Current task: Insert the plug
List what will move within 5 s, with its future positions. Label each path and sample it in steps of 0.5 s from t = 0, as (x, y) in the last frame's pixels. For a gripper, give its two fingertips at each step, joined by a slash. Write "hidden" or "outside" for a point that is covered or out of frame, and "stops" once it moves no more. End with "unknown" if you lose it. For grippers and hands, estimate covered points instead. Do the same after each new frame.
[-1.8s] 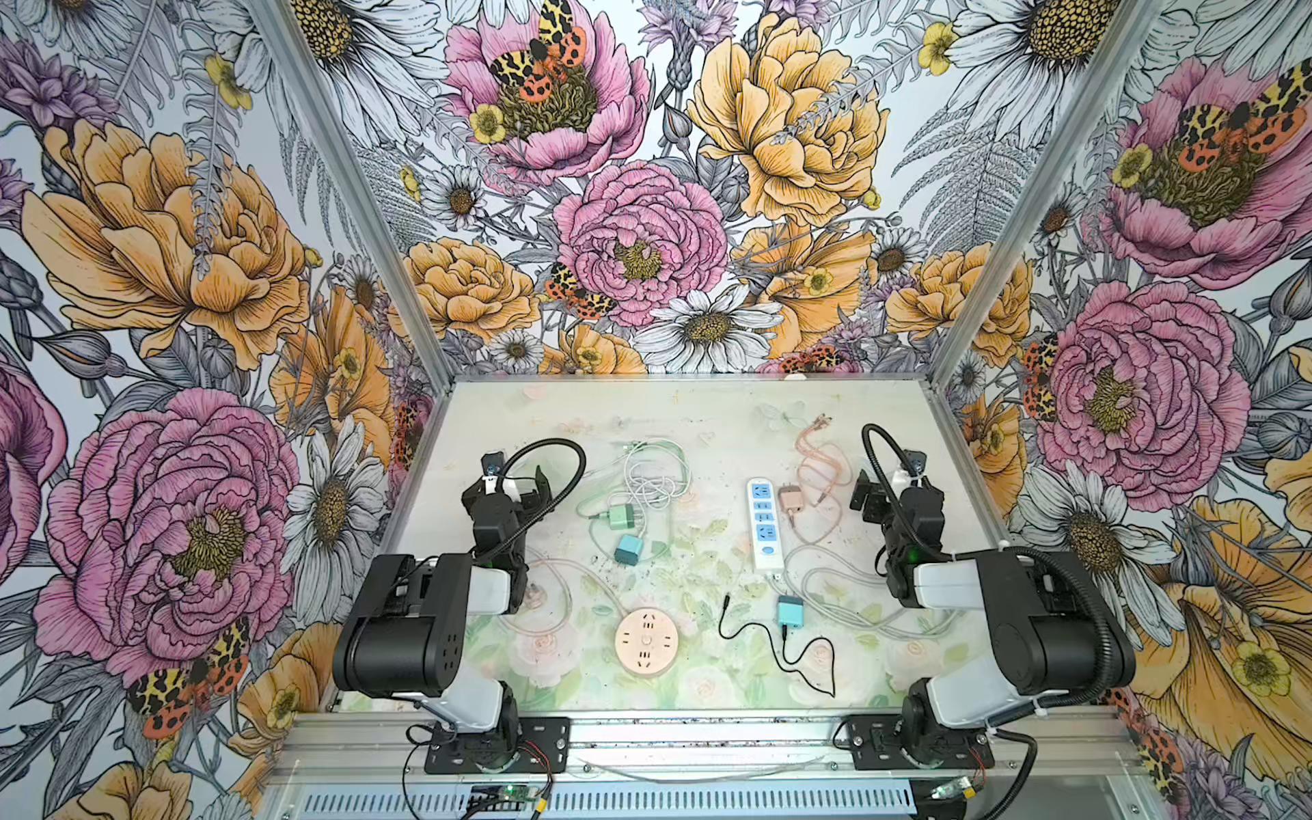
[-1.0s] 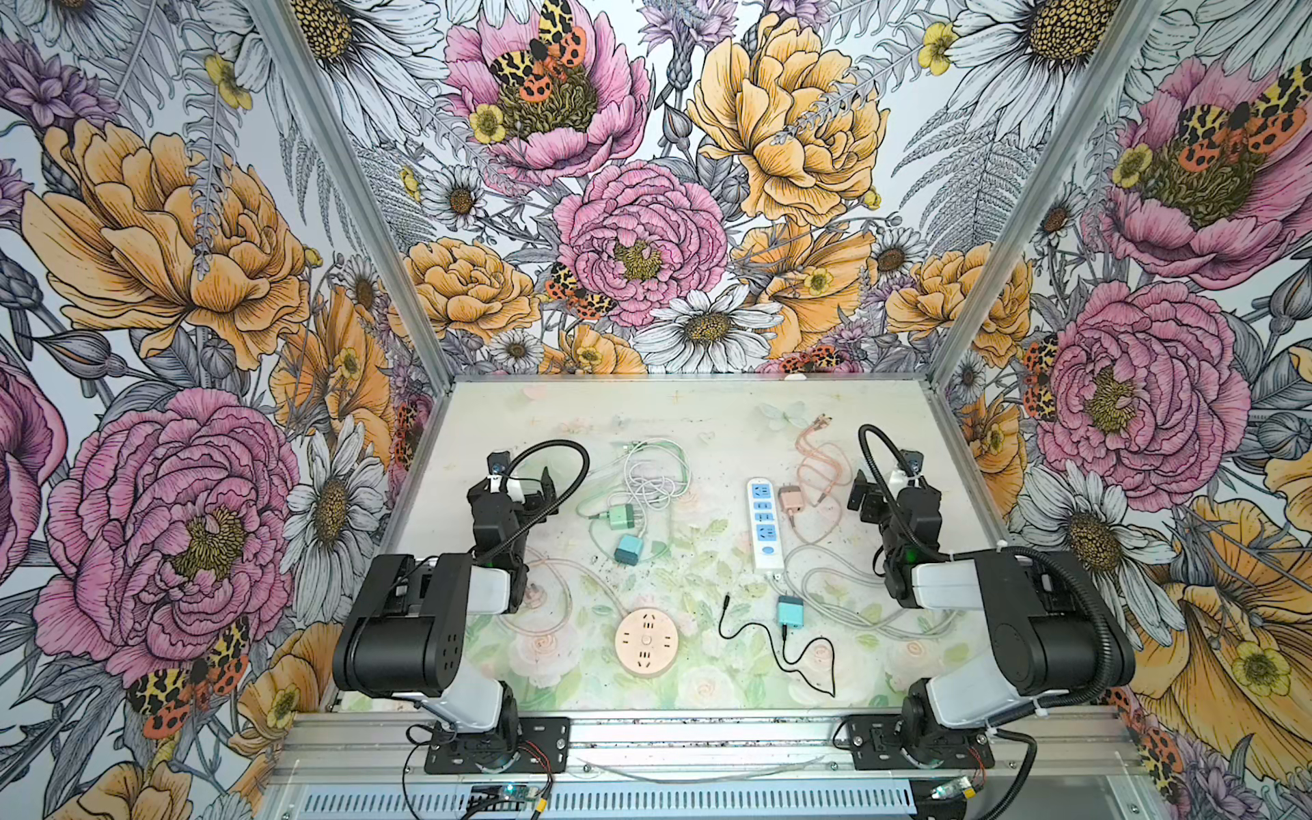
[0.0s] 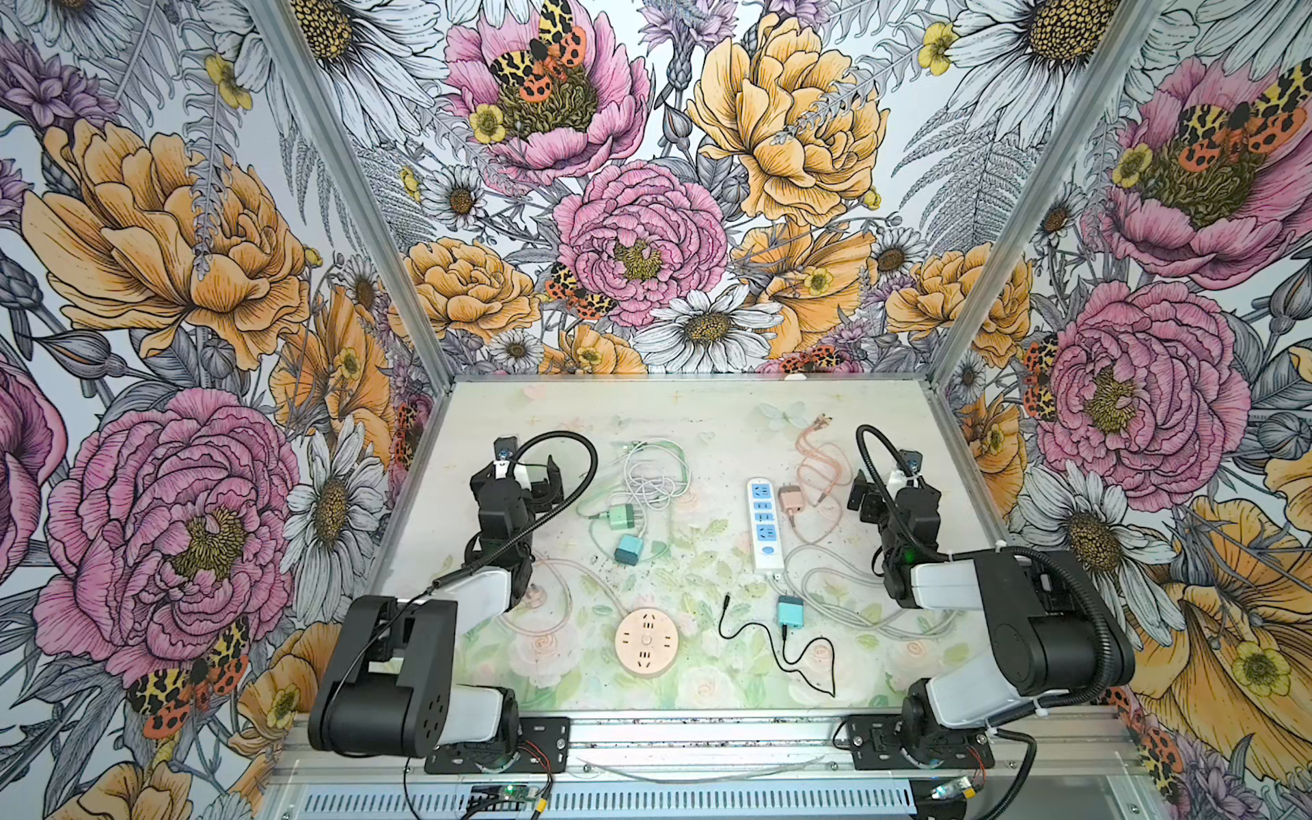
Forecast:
left gripper: (494, 480)/(547, 478) (542, 459)/(593, 462) (605, 461)/(648, 471) (681, 485)/(717, 499) (732, 512)/(768, 523) (747, 533)/(787, 541) (746, 538)/(782, 545) (741, 535)/(773, 539) stops
right gripper: (855, 496)/(904, 500) (864, 479)/(910, 486) (867, 464)/(907, 474) (861, 465)/(898, 476) (857, 471)/(894, 481) (857, 473)/(894, 483) (857, 474)/(894, 484) (855, 478)/(891, 489) (843, 504)/(876, 516) (831, 557)/(863, 570) (835, 585)/(869, 600)

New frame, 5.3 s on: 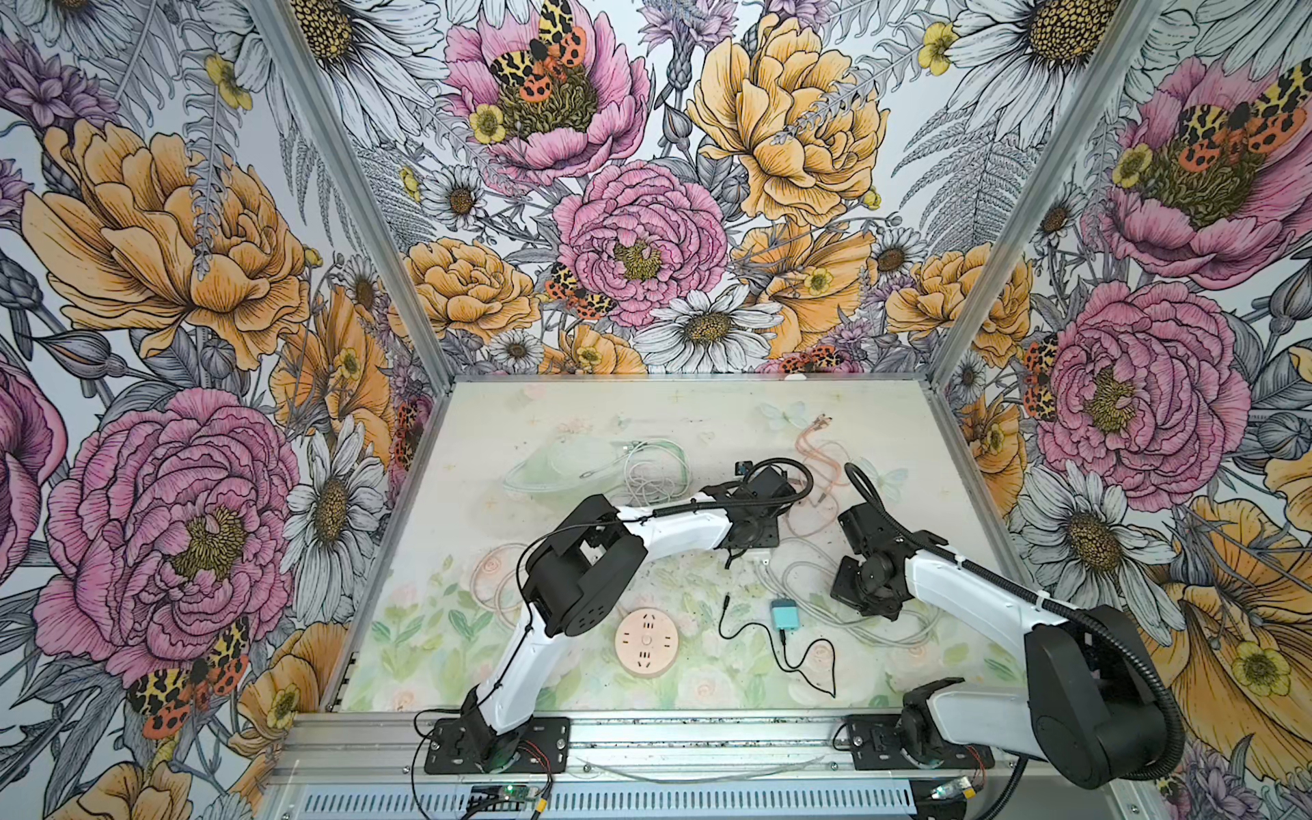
left gripper: (736, 533)/(769, 533) (739, 538)/(772, 538) (741, 539)/(774, 538) (744, 539)/(776, 537) (742, 540)/(775, 537) (735, 542)/(767, 537) (731, 543)/(764, 537) (733, 543)/(769, 539) (736, 547)/(776, 543) (724, 524)/(763, 527) (712, 512)/(748, 515)
right gripper: (836, 594)/(871, 609) (848, 580)/(869, 590) (852, 555)/(864, 562) (851, 539)/(862, 545) (853, 543)/(863, 549) (853, 543)/(863, 549) (853, 543)/(863, 549) (853, 538)/(866, 546) (853, 524)/(877, 536) (854, 507)/(881, 519) (856, 500)/(883, 512)

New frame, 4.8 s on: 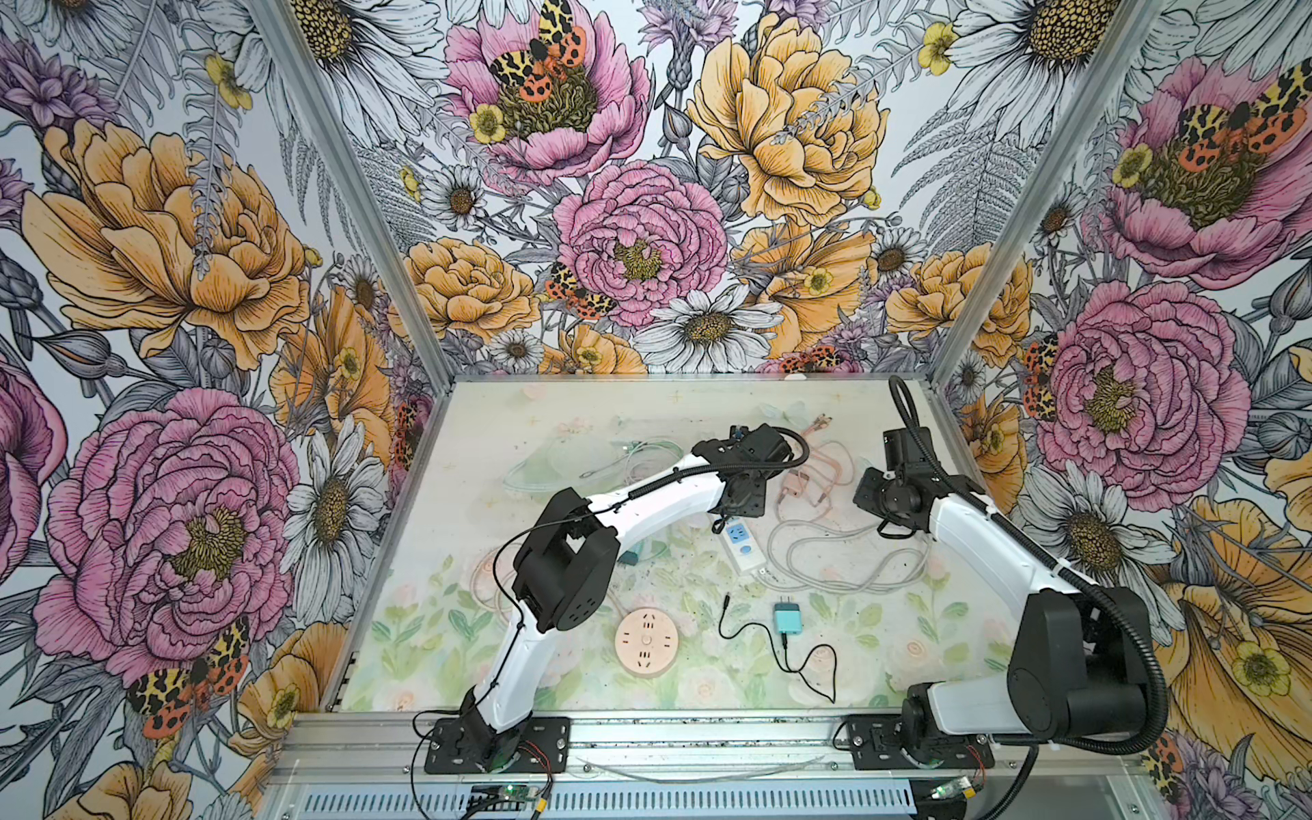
white power strip with blue sockets: (732, 529) (738, 525) (747, 520) (756, 515) stops
left gripper: (722, 502)/(758, 506) (693, 531)/(728, 533) (704, 524)/(737, 528) (715, 517)/(746, 523) (732, 445)/(761, 453) (740, 461)/(769, 469) (749, 469)/(778, 480) (758, 482)/(787, 494) (763, 486)/(789, 500) stops
right gripper: (857, 500)/(884, 512) (855, 500)/(882, 512) (855, 500)/(882, 512) (855, 500)/(882, 512) (851, 482)/(877, 494) (836, 469)/(863, 484) (846, 468)/(872, 481) (863, 469)/(890, 484) (869, 471)/(896, 486) stops

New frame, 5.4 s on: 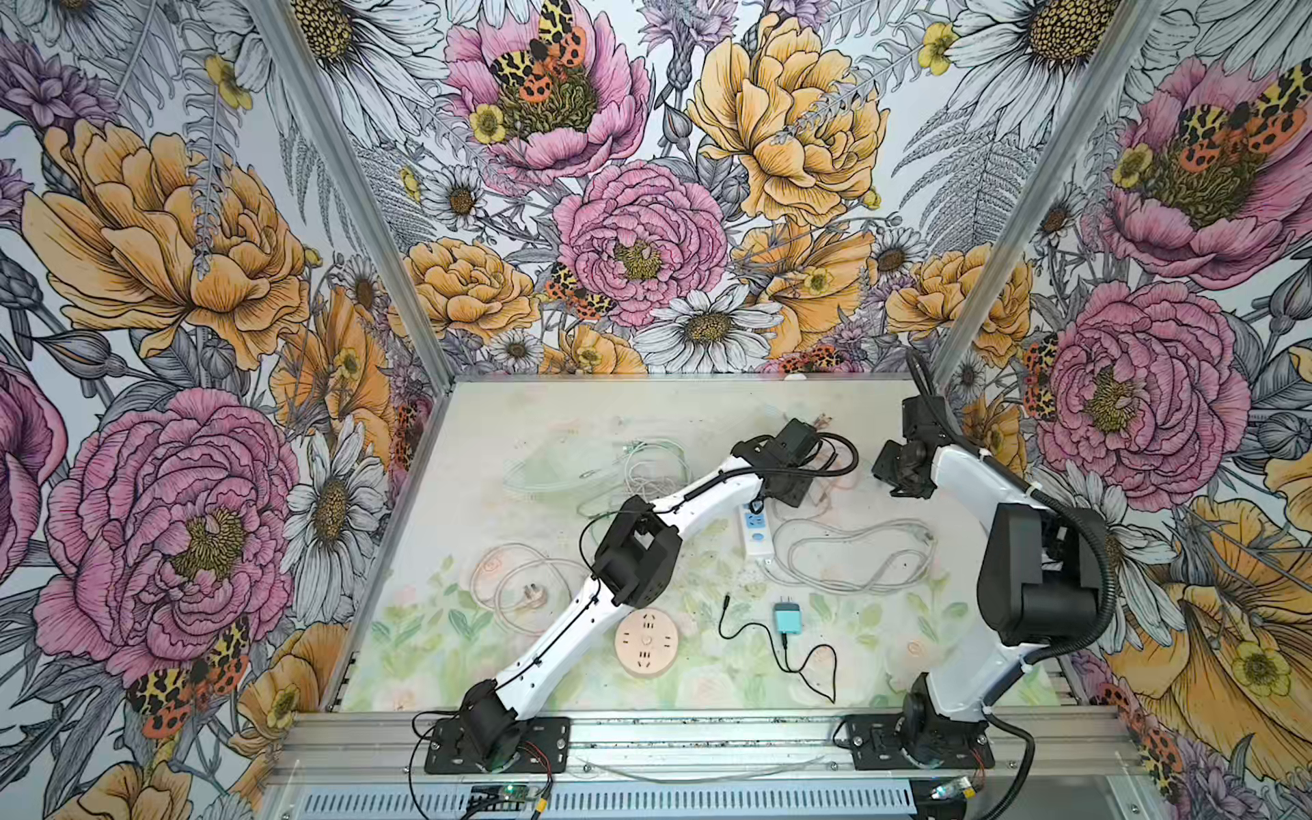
pink charger plug with cable: (810, 492) (810, 492) (810, 492) (810, 492) (809, 493) (807, 495) (804, 496) (801, 497) (801, 490) (804, 468) (805, 454)
left gripper: (767, 488)/(795, 502) (772, 493)/(798, 501) (778, 497)/(800, 499) (781, 503)/(802, 499) (779, 510)/(799, 503) (777, 515)/(796, 508) (779, 518)/(796, 511) (780, 521)/(797, 515) (784, 518)/(797, 512) (790, 506)/(797, 501) (793, 488)/(796, 484)
right gripper: (873, 476)/(900, 490) (854, 476)/(876, 489) (834, 477)/(853, 488) (819, 477)/(834, 489) (810, 477)/(823, 492) (803, 481)/(814, 495) (800, 486)/(809, 499) (797, 491)/(804, 502) (799, 485)/(804, 495) (807, 464)/(810, 473) (812, 450)/(814, 457)

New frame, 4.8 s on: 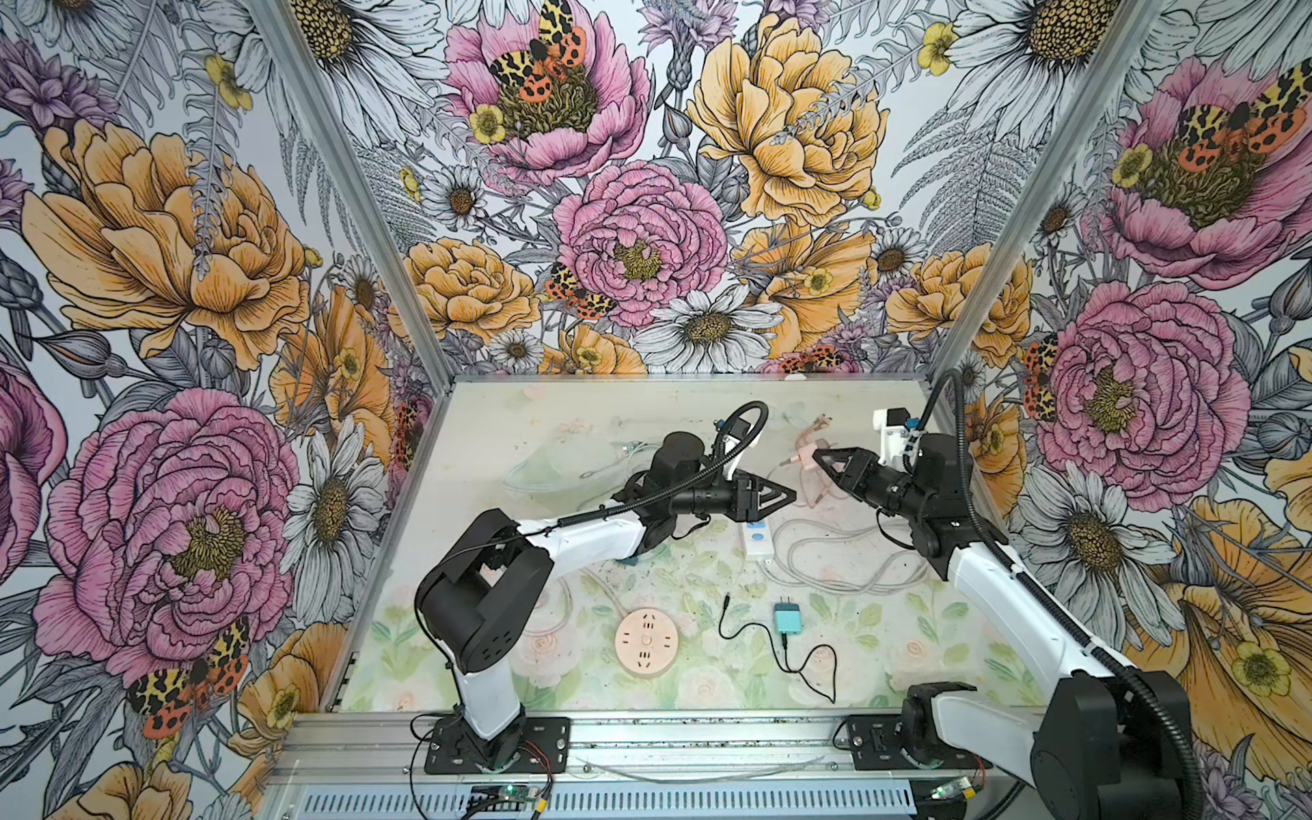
pink charger plug with cable: (806, 455) (804, 452) (802, 446) (798, 443) (800, 443) (804, 444) (807, 440) (810, 446) (804, 450) (797, 454) (781, 480)
left gripper: (793, 498)/(797, 494) (794, 476)/(796, 471) (798, 466)/(800, 460) (800, 459)/(802, 453) (801, 458)/(803, 452) (800, 453)/(802, 447) (802, 448)/(804, 442) (803, 453)/(805, 447) (797, 452)/(801, 446) (792, 451)/(796, 445) (775, 477)/(782, 471)
right gripper: (812, 451)/(814, 459) (811, 448)/(813, 454) (808, 443)/(808, 451) (802, 443)/(802, 451) (804, 445)/(804, 452) (808, 446)/(808, 454) (809, 444)/(809, 453) (808, 453)/(807, 462) (822, 463)/(825, 474) (836, 474)/(843, 486) (836, 476)/(845, 488)

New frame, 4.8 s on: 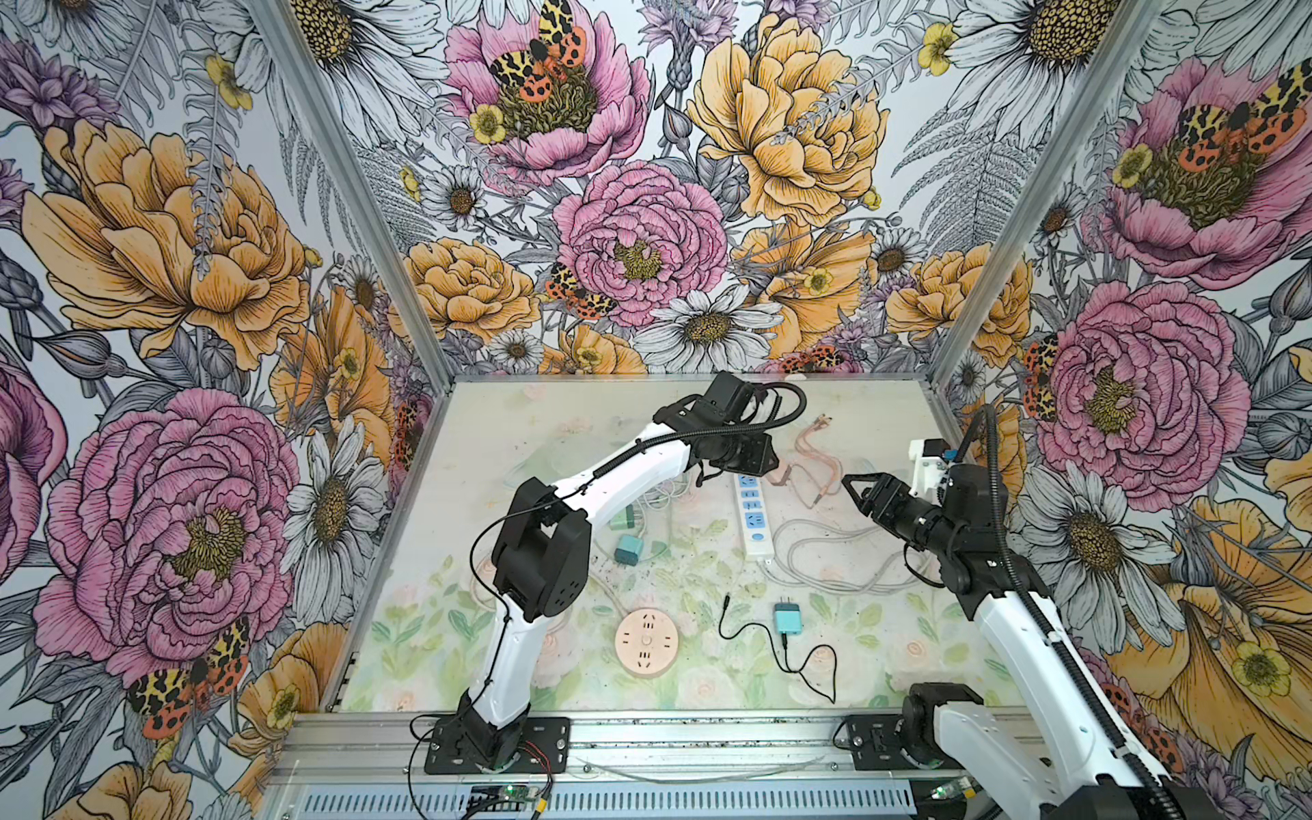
pink charger plug with cable: (779, 471) (784, 494) (780, 516) (766, 522) (753, 500) (745, 482) (744, 471) (746, 473) hidden hidden hidden
left gripper: (773, 469)/(779, 463) (778, 488)/(786, 482) (774, 510)/(782, 504) (760, 516)/(771, 512) (747, 493)/(761, 493) (739, 476)/(753, 478) stops
right gripper: (840, 476)/(849, 488) (830, 477)/(840, 488) (809, 483)/(820, 493) (804, 448)/(816, 458) (810, 430)/(820, 443) (809, 433)/(817, 447) (808, 438)/(816, 452) (804, 445)/(813, 460) stops

